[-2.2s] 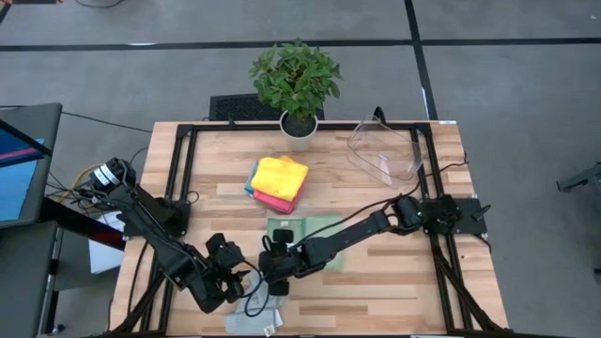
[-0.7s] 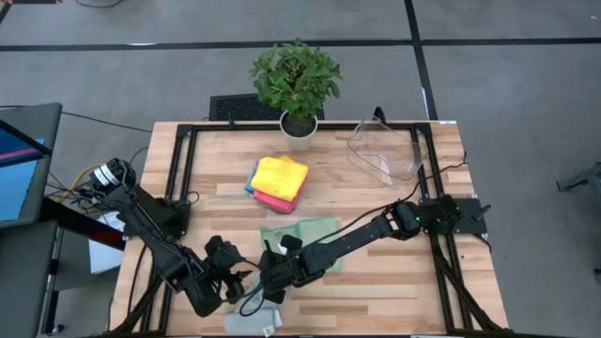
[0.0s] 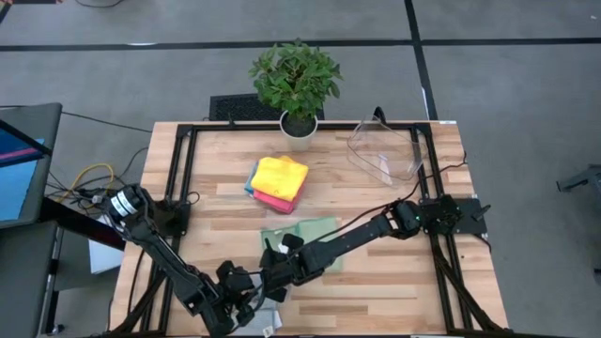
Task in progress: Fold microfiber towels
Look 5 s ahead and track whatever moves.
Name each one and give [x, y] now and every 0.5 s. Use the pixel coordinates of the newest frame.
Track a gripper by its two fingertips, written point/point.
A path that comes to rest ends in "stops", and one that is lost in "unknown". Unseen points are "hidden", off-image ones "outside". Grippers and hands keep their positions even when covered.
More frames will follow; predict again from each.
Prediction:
green microfiber towel: [301, 245] [301, 245] [307, 246] [313, 247] [318, 247] [324, 247] stops
robot's left gripper: [256, 287]/[258, 292] [256, 287]/[258, 292] [257, 291]/[259, 296] [261, 292]/[263, 297] [262, 291]/[264, 296] [265, 291]/[266, 296] [267, 290]/[269, 295] [281, 283]/[283, 288] [257, 284]/[259, 287] [255, 262]/[256, 268] [283, 281]/[285, 289]
robot's right gripper: [273, 266]/[273, 265] [279, 266]/[279, 265] [301, 265]/[302, 265] [316, 262]/[316, 262] [330, 266]/[330, 265] [337, 269]/[339, 269] [340, 268]/[348, 266] [338, 266]/[350, 263] [340, 268]/[350, 265] stops

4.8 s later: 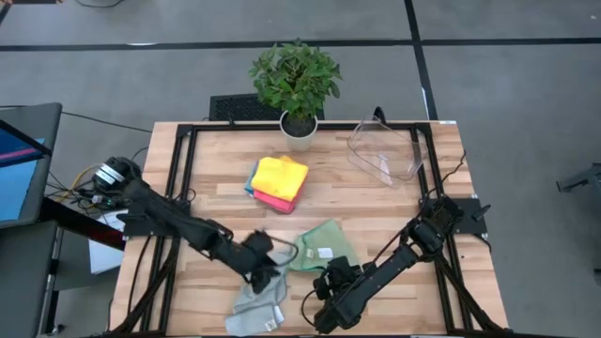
robot's left gripper: [278, 265]/[281, 273] [287, 284]/[289, 288] [295, 263]/[295, 264] [313, 253]/[313, 253] [317, 239]/[317, 239] [327, 238]/[327, 238] [302, 205]/[302, 205] [292, 196]/[294, 200] [290, 195]/[293, 201] stops
robot's right gripper: [341, 269]/[351, 266] [341, 270]/[351, 267] [341, 270]/[351, 267] [343, 273]/[353, 270] [343, 277]/[356, 273] [338, 268]/[348, 262] [348, 262]/[359, 254] [356, 259]/[369, 252] [339, 254]/[349, 245] [339, 258]/[345, 251] [343, 257]/[343, 257]

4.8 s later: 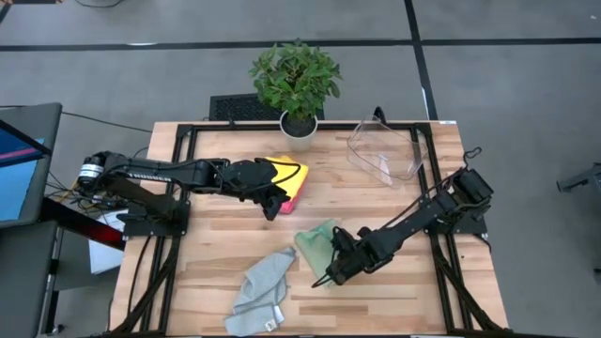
green microfiber towel: [326, 252] [333, 252] stops
robot's left gripper: [287, 193]/[290, 198] [287, 192]/[291, 197] [291, 205]/[294, 210] [307, 223]/[309, 229] [307, 225]/[309, 231] [306, 226]/[308, 232] [305, 226]/[308, 232] [306, 224]/[308, 229] [306, 221]/[309, 226] [316, 243]/[318, 248] [324, 246]/[325, 251]
robot's right gripper: [341, 255]/[341, 255] [353, 254]/[354, 254] [360, 253]/[361, 252] [367, 240]/[375, 235] [350, 248]/[358, 237] [342, 248]/[348, 233] [340, 251]/[345, 238] [344, 246]/[344, 245] [359, 241]/[359, 241] [356, 241]/[357, 239] [355, 231]/[360, 226]

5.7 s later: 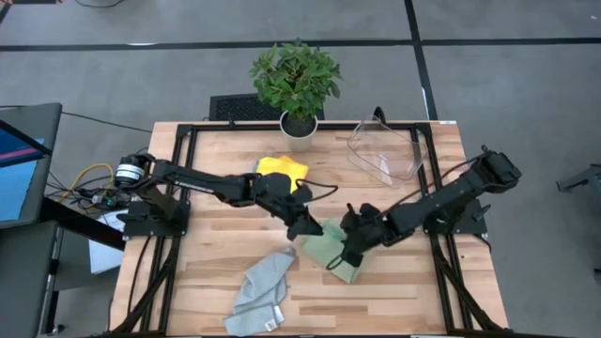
green microfiber towel: [334, 251] [336, 251] [338, 251] [343, 250] [343, 249] [344, 249] [344, 247] [347, 246] stops
robot's left gripper: [323, 230]/[323, 233] [318, 228]/[319, 232] [318, 228]/[319, 232] [320, 233]/[320, 237] [328, 256]/[329, 261] [341, 252]/[342, 255] [340, 235]/[341, 237] [340, 241]/[341, 243] [347, 238]/[348, 240] [352, 230]/[353, 232] [347, 230]/[348, 232]
robot's right gripper: [342, 243]/[347, 230] [335, 247]/[339, 233] [343, 240]/[343, 238] [350, 242]/[351, 240] [348, 239]/[349, 238] [346, 239]/[347, 237] [347, 239]/[347, 238] [356, 226]/[358, 223] [352, 244]/[354, 240] [361, 255]/[364, 251] [361, 254]/[364, 251]

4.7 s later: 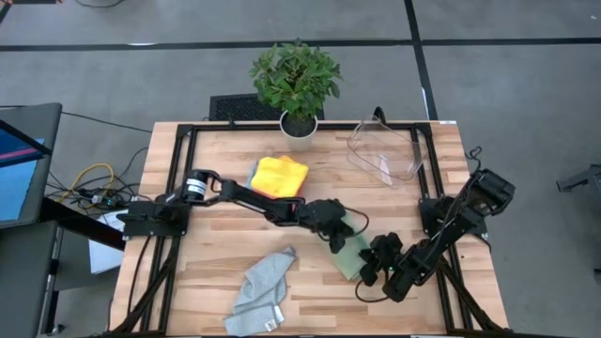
robot's left gripper: [353, 231]/[354, 233] [349, 225]/[350, 227] [348, 222]/[349, 224] [350, 225]/[351, 227] [355, 220]/[356, 221] [348, 207]/[349, 209] [335, 214]/[337, 220] [338, 214]/[346, 225] [339, 209]/[347, 220] [329, 221]/[336, 232] [322, 225]/[332, 235]
robot's right gripper: [361, 254]/[364, 251] [361, 254]/[364, 251] [363, 255]/[365, 252] [364, 254]/[367, 251] [358, 254]/[360, 250] [364, 260]/[367, 256] [382, 274]/[386, 269] [381, 271]/[390, 269] [370, 264]/[381, 263] [378, 255]/[388, 252] [373, 234]/[379, 227]

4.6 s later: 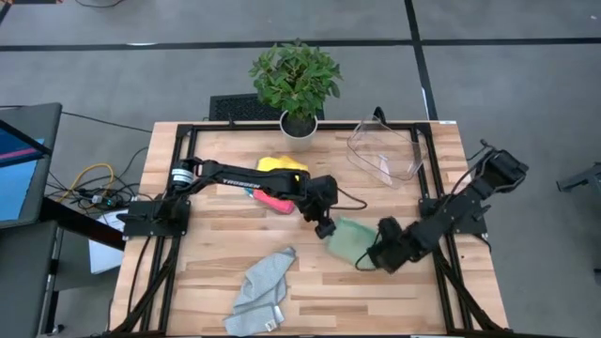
green microfiber towel: [357, 243] [352, 238] [346, 240] [343, 241] [343, 241] [343, 241] [343, 241] [341, 241] [335, 238] [318, 216] [295, 182]
robot's left gripper: [324, 223]/[332, 235] [321, 229]/[332, 237] [318, 227]/[331, 229] [314, 227]/[326, 230] [318, 232]/[330, 237] [313, 239]/[326, 244] [316, 241]/[330, 244] [321, 238]/[326, 239] [324, 242]/[324, 242] [302, 218]/[303, 218] [275, 172]/[275, 172]
robot's right gripper: [381, 248]/[389, 243] [373, 234]/[378, 227] [366, 238]/[373, 231] [362, 235]/[368, 228] [370, 240]/[380, 233] [365, 243]/[377, 234] [362, 244]/[375, 237] [364, 244]/[365, 243] [357, 247]/[358, 246] [336, 225]/[337, 225] [315, 178]/[316, 178]

